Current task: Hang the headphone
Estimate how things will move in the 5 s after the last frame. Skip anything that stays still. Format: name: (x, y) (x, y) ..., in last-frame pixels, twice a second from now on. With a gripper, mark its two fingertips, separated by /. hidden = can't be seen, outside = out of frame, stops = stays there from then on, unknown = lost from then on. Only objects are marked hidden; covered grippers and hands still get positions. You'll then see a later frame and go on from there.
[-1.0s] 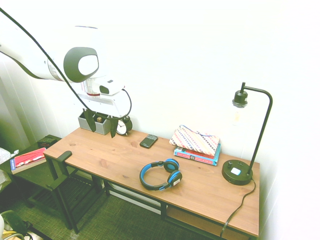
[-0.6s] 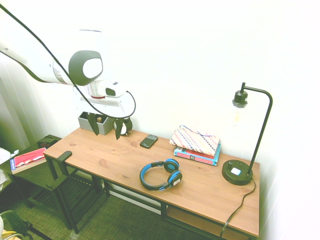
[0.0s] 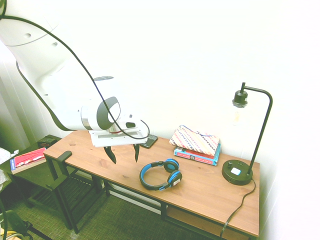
blue and black headphones: (161, 175) (161, 175) (161, 175) (161, 174) (163, 173) (154, 142) (113, 143) (77, 153) (59, 167) (49, 183) (52, 189)
gripper: (137, 160)/(117, 161) (151, 168)/(132, 170) (153, 173)/(135, 174) (149, 175)/(137, 175) (147, 171)/(143, 171) (147, 136)/(147, 136) (101, 136)/(100, 135) (59, 140)/(59, 140) (45, 161)/(45, 161) (43, 171)/(43, 171) (44, 176)/(44, 176)

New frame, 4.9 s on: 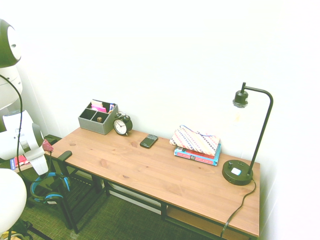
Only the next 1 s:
blue and black headphones: (50, 188) (60, 193) (64, 190)
gripper: (44, 176)/(44, 176) (50, 178)/(49, 177) (54, 171)/(51, 167)

